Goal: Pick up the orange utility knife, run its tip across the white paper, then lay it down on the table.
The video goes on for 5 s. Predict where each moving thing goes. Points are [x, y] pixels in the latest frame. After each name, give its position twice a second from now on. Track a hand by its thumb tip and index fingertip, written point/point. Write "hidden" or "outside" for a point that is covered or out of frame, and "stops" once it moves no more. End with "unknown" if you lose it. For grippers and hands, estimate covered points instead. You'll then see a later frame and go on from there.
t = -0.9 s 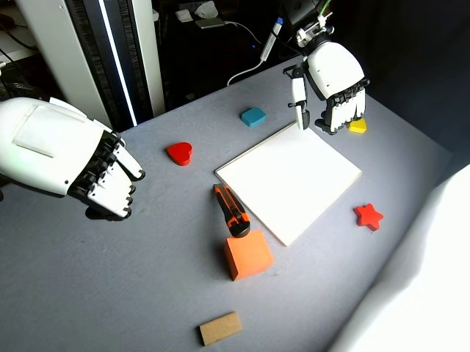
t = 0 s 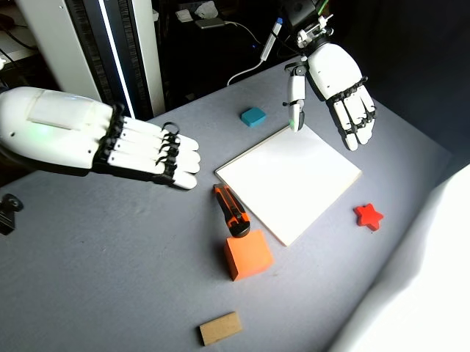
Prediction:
orange and black utility knife: [232, 210] [232, 210] [232, 210] [232, 210] [232, 210] [233, 210] [235, 208] [238, 205] [240, 203] hidden hidden
orange cube: [248, 255] [248, 255] [248, 255] [248, 255] [248, 255] [248, 255] [249, 255] [249, 254] [248, 255] [243, 262] [238, 269]
left robot hand: [117, 155]/[197, 145] [148, 203]/[228, 169] [176, 199]/[252, 177] [187, 212]/[258, 191] [201, 213]/[269, 195] [212, 211]/[277, 192] [220, 213]/[273, 196] [227, 214]/[270, 201] [236, 217]/[268, 204] [245, 221]/[271, 205] [255, 226]/[275, 207]

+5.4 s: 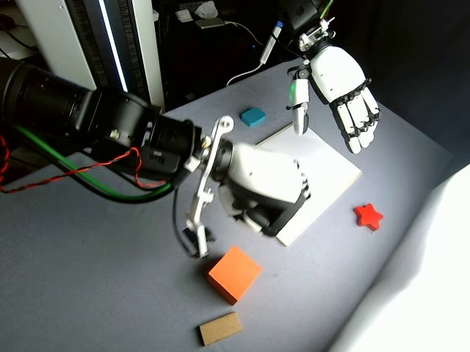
orange and black utility knife: hidden hidden hidden [262, 179] [255, 183] [239, 197] hidden hidden [204, 205] stops
left robot hand: [263, 230]/[278, 208] [269, 223]/[279, 201] [275, 215]/[281, 194] [275, 212]/[279, 191] [267, 216]/[272, 196] [251, 232]/[254, 211] [238, 223]/[245, 202] [214, 217]/[227, 198] [198, 212]/[226, 207] [183, 197]/[219, 217] [146, 171]/[159, 204]
right robot hand: [300, 134]/[355, 153] [301, 134]/[355, 153] [301, 134]/[354, 153] [301, 134]/[355, 153] [302, 134]/[356, 152] [303, 135]/[356, 152] [303, 135]/[356, 153] [300, 135]/[353, 153] [299, 135]/[351, 153] [300, 134]/[347, 151] [304, 133]/[336, 145]

